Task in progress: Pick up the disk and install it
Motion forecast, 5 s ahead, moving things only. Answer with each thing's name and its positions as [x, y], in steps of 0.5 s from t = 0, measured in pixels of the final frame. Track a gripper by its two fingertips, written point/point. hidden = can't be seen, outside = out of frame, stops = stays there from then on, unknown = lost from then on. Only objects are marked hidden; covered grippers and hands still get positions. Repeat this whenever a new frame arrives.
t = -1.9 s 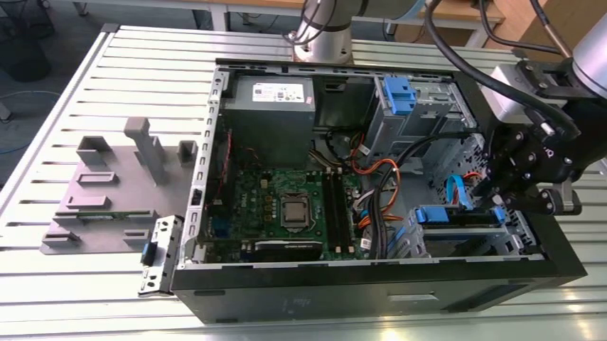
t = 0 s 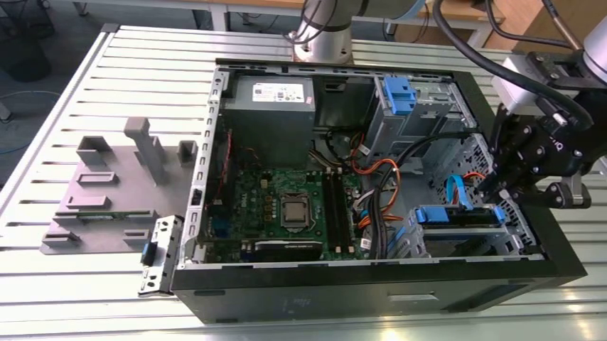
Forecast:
gripper: [485, 190]/[490, 200] [485, 189]/[489, 199] [485, 188]/[489, 198] [485, 188]/[489, 198] [485, 188]/[489, 198] [483, 185]/[490, 201] [481, 181]/[487, 196] [477, 174]/[483, 188] [478, 173]/[484, 187] [479, 172]/[485, 186] [483, 172]/[489, 186]

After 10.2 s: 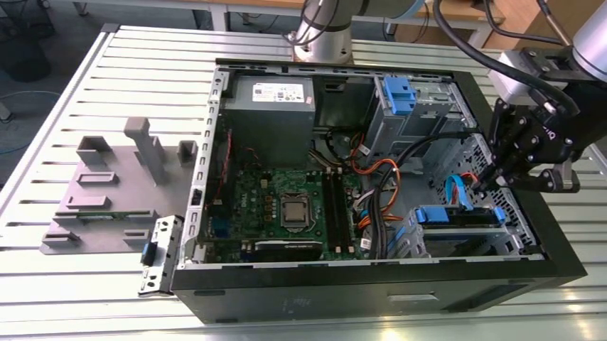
black power connector with orange wires: [478, 193] [480, 199] [482, 203] [483, 208] [483, 210] stops
gripper: [485, 182]/[487, 186] [487, 187]/[489, 192] [490, 194]/[492, 198] [492, 199]/[494, 203] [492, 201]/[494, 206] [492, 203]/[493, 208] [491, 205]/[493, 209] [491, 205]/[493, 209] [490, 202]/[494, 212] stops

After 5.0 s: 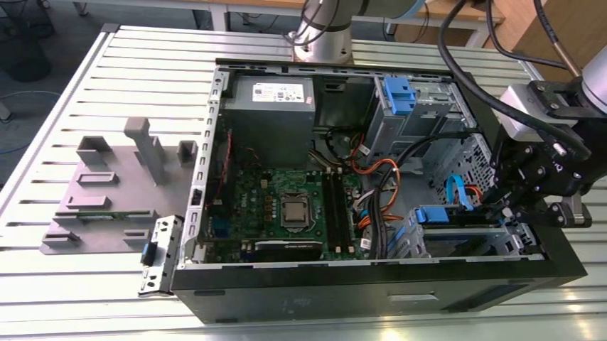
gripper: [487, 202]/[493, 216] [487, 202]/[493, 216] [488, 205]/[492, 213] [489, 207]/[491, 211] [489, 207]/[491, 211] [491, 205]/[493, 210] [491, 204]/[493, 209] [488, 202]/[490, 207] [486, 201]/[488, 206] stops

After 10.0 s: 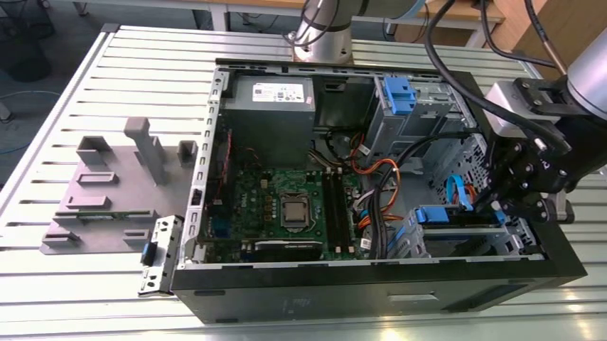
gripper: [481, 204]/[483, 209] [480, 205]/[482, 209] [479, 206]/[481, 210] [479, 206]/[481, 210] [479, 206]/[481, 210] [478, 203]/[482, 213] [478, 203]/[482, 213] [484, 198]/[488, 208] [489, 193]/[494, 203] stops

